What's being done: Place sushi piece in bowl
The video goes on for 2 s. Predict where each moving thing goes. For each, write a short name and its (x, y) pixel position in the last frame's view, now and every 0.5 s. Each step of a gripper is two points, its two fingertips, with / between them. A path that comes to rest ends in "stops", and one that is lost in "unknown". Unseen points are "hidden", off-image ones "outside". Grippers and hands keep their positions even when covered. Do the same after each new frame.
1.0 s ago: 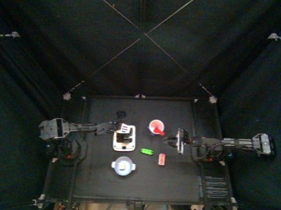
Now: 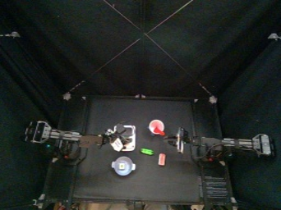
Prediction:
left gripper: (129, 142)/(132, 139) (129, 152)/(131, 149) (128, 163)/(131, 159) (128, 168)/(130, 163) (128, 168)/(130, 164)

